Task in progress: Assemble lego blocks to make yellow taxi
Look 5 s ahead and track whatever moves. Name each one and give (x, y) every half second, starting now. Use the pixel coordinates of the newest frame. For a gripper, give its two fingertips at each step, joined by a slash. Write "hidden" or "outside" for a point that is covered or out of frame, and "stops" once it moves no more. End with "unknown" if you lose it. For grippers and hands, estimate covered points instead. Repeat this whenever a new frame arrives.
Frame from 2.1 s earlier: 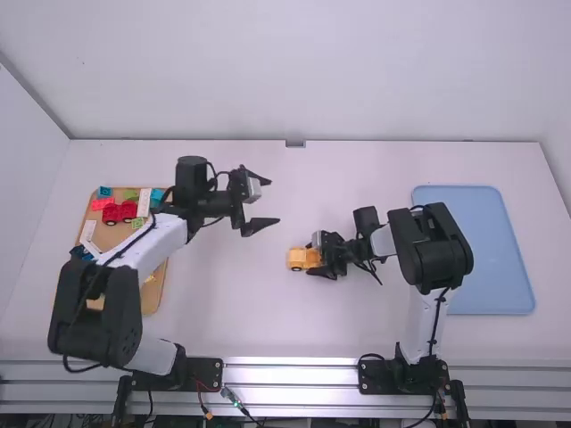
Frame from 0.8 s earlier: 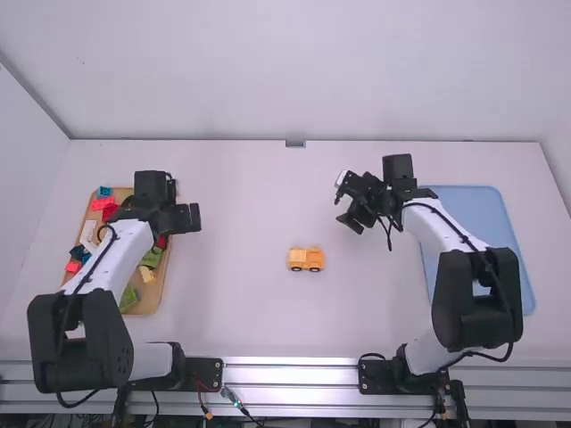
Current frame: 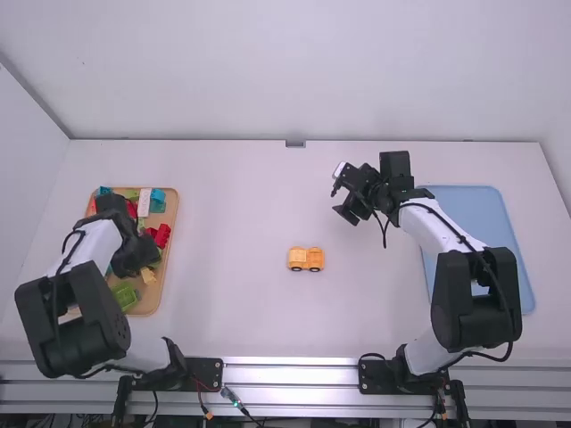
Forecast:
yellow lego brick: (147, 275) (147, 275) (149, 275) hidden (256, 179) (274, 180) (284, 181) (283, 180) (283, 179) (286, 179) (308, 204)
robot's left gripper: (136, 271)/(156, 261) (144, 283)/(160, 276) (147, 281)/(152, 278) (152, 234)/(159, 233) (245, 185)/(250, 188) (279, 183)/(284, 186) (283, 182)/(288, 185) (281, 180)/(286, 183) (279, 178)/(284, 181) (264, 173)/(294, 190) (248, 186)/(278, 200)
robot's right gripper: (334, 207)/(351, 177) (334, 206)/(352, 175) (332, 206)/(350, 176) (318, 187)/(340, 161) (296, 167)/(312, 144) (277, 175)/(293, 160) (276, 173)/(290, 160) (276, 175)/(285, 166) (276, 175)/(280, 170) (280, 169)/(285, 165) (321, 194)/(328, 191)

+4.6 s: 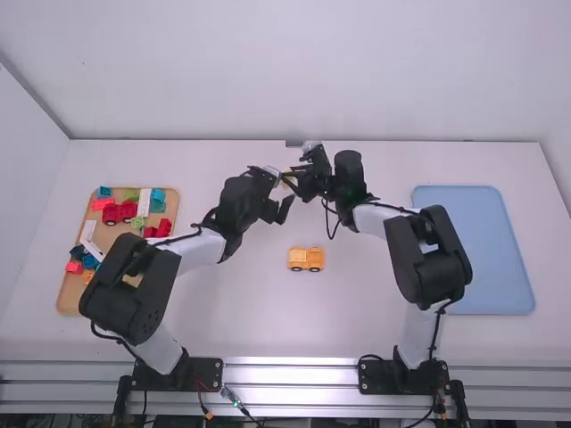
yellow lego brick: (286, 178) (314, 211) (341, 243) (350, 259) (343, 258) stops
robot's left gripper: (264, 179)/(293, 196) (241, 182)/(272, 195) (233, 170)/(265, 180) (234, 173)/(265, 183) (234, 173)/(265, 183) (234, 175)/(265, 184) (234, 178)/(265, 187) (258, 194)/(280, 216) (291, 221)/(290, 256) (305, 234)/(301, 269) (305, 233)/(301, 268)
robot's right gripper: (284, 174)/(290, 170) (327, 200)/(335, 197) (345, 239)/(354, 241) (357, 252)/(361, 259) (348, 254)/(350, 262) (348, 248)/(357, 279) (350, 203)/(385, 207) (351, 214)/(366, 185) (341, 244)/(342, 211) (336, 265)/(338, 231) (338, 266)/(338, 249)

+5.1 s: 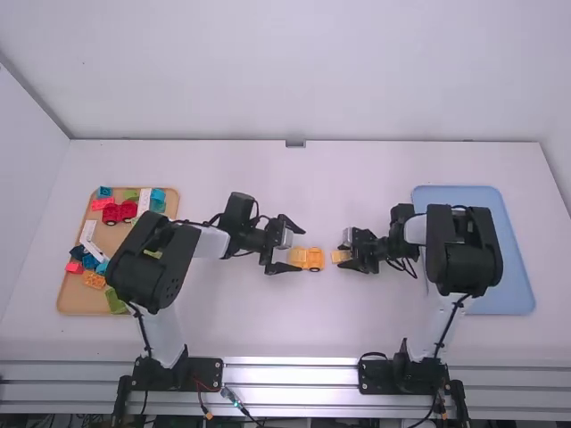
yellow lego brick: (340, 257) (338, 258) (330, 254) (322, 251) (317, 251) (315, 254) (315, 255) (316, 255) (315, 254) stops
robot's left gripper: (305, 233)/(301, 268) (303, 239)/(300, 273) (305, 243)/(303, 273) (310, 252)/(309, 271) (310, 248)/(310, 266) (311, 252)/(310, 270) (311, 251)/(310, 270) (311, 251)/(310, 270) (311, 251)/(310, 269) (310, 249)/(309, 268) (309, 245)/(309, 264)
robot's right gripper: (338, 265)/(338, 250) (337, 261)/(337, 254) (329, 249)/(329, 240) (318, 248)/(318, 239) (316, 258)/(317, 250) (315, 259)/(316, 250) (314, 265)/(315, 249) (315, 248)/(315, 243) (310, 253)/(310, 253) (307, 255)/(307, 255) (308, 246)/(308, 246)

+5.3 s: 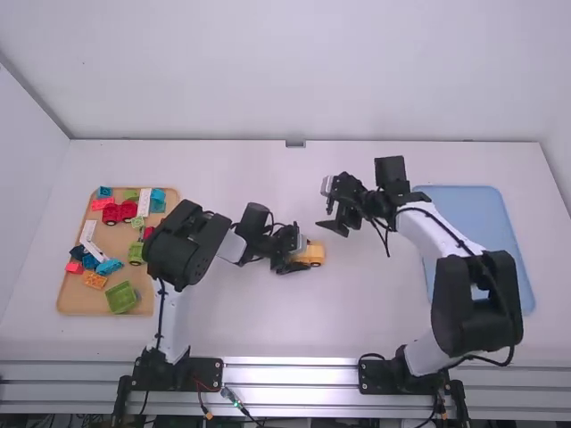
robot's left gripper: (310, 244)/(310, 267) (289, 233)/(293, 263) (182, 213)/(214, 224) (85, 284)/(113, 252) (90, 299)/(106, 278) (86, 293)/(100, 277) (87, 295)/(106, 271) (86, 298)/(104, 264) (92, 299)/(100, 263) (101, 290)/(107, 262) (105, 290)/(106, 265)
robot's right gripper: (317, 224)/(324, 190) (319, 219)/(330, 185) (318, 206)/(330, 172) (320, 191)/(336, 157) (321, 187)/(338, 154) (321, 187)/(338, 154) (321, 187)/(338, 154) (321, 187)/(338, 154) (324, 188)/(342, 156) stops

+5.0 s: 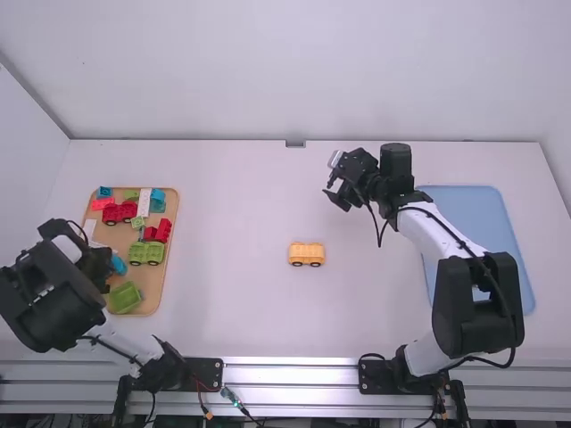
orange lego brick: hidden hidden hidden (178, 164) (206, 170) (251, 179) (278, 185) (280, 185) (285, 182) (309, 189) (336, 207)
robot's left gripper: (105, 290)/(106, 265) (106, 282)/(106, 271) (107, 278)/(108, 268) (119, 191)/(126, 184) (249, 174)/(254, 179) (280, 188)/(281, 196) (281, 189)/(282, 197) (282, 191)/(283, 198) (283, 191)/(285, 199) (271, 190)/(285, 201) (258, 185)/(280, 197)
robot's right gripper: (325, 190)/(343, 157) (325, 190)/(343, 158) (322, 185)/(341, 153) (296, 171)/(319, 142) (296, 185)/(300, 152) (292, 188)/(288, 172) (283, 191)/(281, 179) (280, 191)/(278, 180) (277, 189)/(276, 182) (309, 174)/(315, 171) (340, 235)/(346, 227)

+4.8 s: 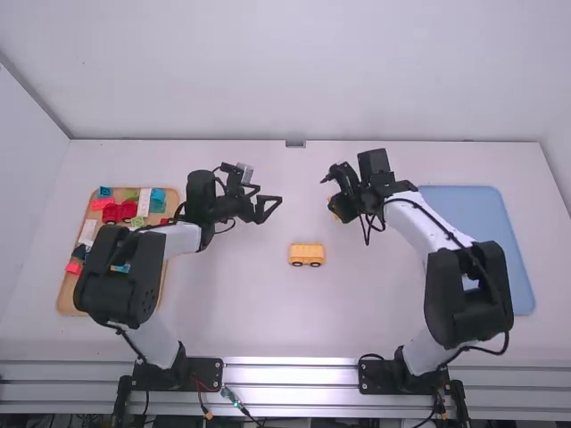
orange lego brick: (336, 207) hidden hidden hidden hidden (345, 255) (345, 255) (346, 255) (346, 255) (338, 251) (331, 247)
robot's left gripper: (261, 188)/(282, 199) (257, 187)/(279, 198) (257, 187)/(279, 198) (257, 188)/(279, 199) (262, 198)/(282, 215) (291, 223)/(291, 256) (306, 236)/(304, 270) (306, 237)/(304, 270) (305, 236)/(304, 269) (304, 237)/(304, 270) (308, 240)/(308, 271)
robot's right gripper: (330, 205)/(338, 200) (346, 247)/(348, 238) (342, 258)/(344, 249) (343, 269)/(347, 239) (342, 249)/(348, 218) (346, 259)/(353, 227) (344, 266)/(349, 240) (342, 263)/(345, 247) (347, 263)/(350, 246) (345, 263)/(346, 253) (339, 253)/(339, 243)

